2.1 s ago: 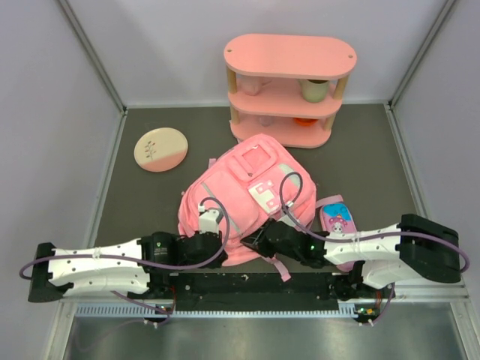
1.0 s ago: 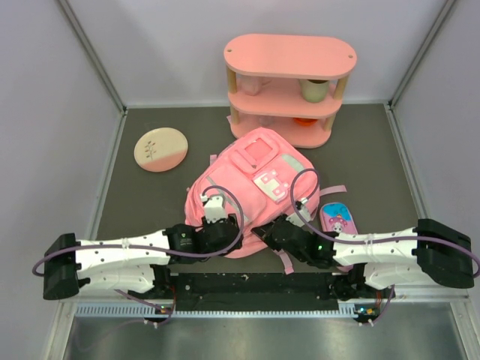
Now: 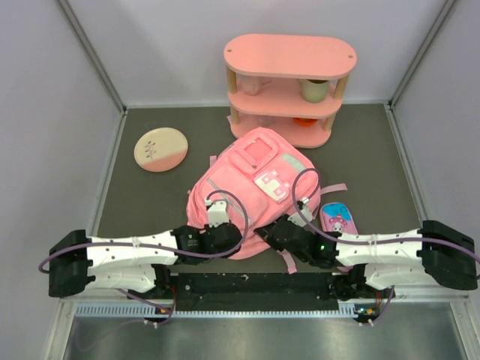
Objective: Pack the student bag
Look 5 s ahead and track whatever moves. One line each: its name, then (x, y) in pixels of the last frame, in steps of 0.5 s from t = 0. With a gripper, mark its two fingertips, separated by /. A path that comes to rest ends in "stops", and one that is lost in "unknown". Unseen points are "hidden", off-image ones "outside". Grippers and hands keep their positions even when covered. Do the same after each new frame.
pink backpack: (253, 193) (260, 193) (259, 193) (258, 193) (257, 193) (259, 192) (262, 191) (265, 192) (267, 193) (271, 193) (273, 192)
pink and blue pencil case: (341, 236) (341, 236) (341, 236) (341, 236) (341, 236) (341, 236) (341, 236) (340, 236) (328, 237) (317, 235) (311, 230)
robot's left gripper: (232, 242)/(232, 242) (216, 225)/(216, 225) (196, 213)/(221, 213) (234, 210)/(253, 230) (234, 196)/(255, 216) (244, 197)/(244, 198) (242, 190)/(243, 191) (248, 198)/(249, 199) (251, 200)/(253, 202) (266, 211)/(267, 212) (267, 211)/(269, 213)
robot's right gripper: (257, 229)/(257, 229) (268, 220)/(268, 220) (272, 216)/(272, 216) (272, 206)/(272, 206) (272, 203)/(272, 203) (277, 188)/(284, 194) (330, 218)/(350, 237) (351, 208)/(373, 228) (329, 217)/(347, 235) (309, 226)/(323, 242) (311, 231)/(313, 233)

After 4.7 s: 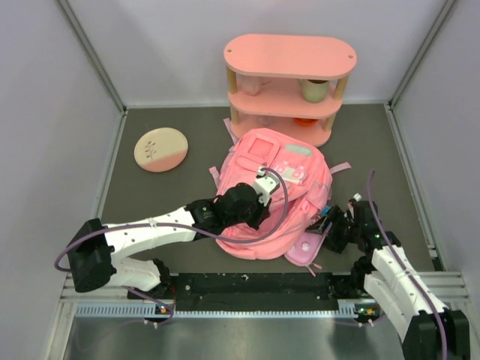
pink backpack: (272, 193) (273, 192) (273, 191) (272, 191) (271, 191) (271, 193) (269, 191) (264, 191) (259, 191) stops
pink and blue pencil case: (313, 233) (311, 228) (330, 216) (330, 208) (296, 214) (271, 218) hidden hidden hidden hidden hidden
robot's left gripper: (267, 212)/(268, 213) (267, 211)/(269, 212) (265, 198)/(267, 199) (263, 195)/(265, 196) (264, 192)/(265, 193) (267, 199)/(269, 201) (268, 199)/(270, 200) (267, 188)/(280, 198) (230, 190)/(254, 200) (214, 220)/(236, 221) (225, 216)/(235, 216)
robot's right gripper: (306, 230)/(317, 241) (312, 230)/(313, 232) (335, 222)/(337, 224) (334, 210)/(336, 212) (296, 226)/(298, 227) (275, 219)/(277, 221) (278, 189)/(279, 191) (276, 183)/(290, 197) (299, 199)/(312, 209) (257, 238)/(270, 236) (243, 233)/(254, 231)

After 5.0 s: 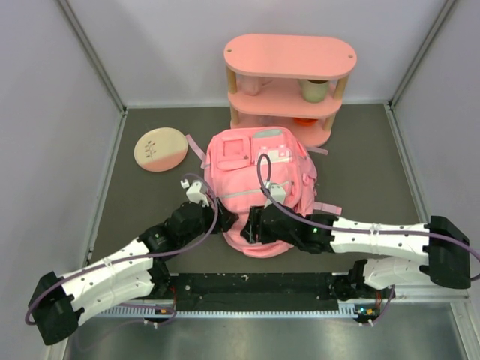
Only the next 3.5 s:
pink backpack: (259, 191) (260, 190) (260, 190) (256, 189) (247, 189) stops
robot's left gripper: (224, 217)/(237, 216) (229, 214)/(229, 214) (225, 213)/(225, 213) (215, 209)/(215, 209) (207, 211)/(207, 211) (207, 211)/(207, 211) (197, 212)/(218, 211) (178, 200)/(201, 197)
robot's right gripper: (242, 233)/(254, 231) (250, 234)/(250, 234) (262, 229)/(262, 229) (285, 218)/(286, 218) (292, 203)/(292, 203) (292, 176)/(292, 176) (300, 163)/(322, 167) (350, 175)/(373, 189)

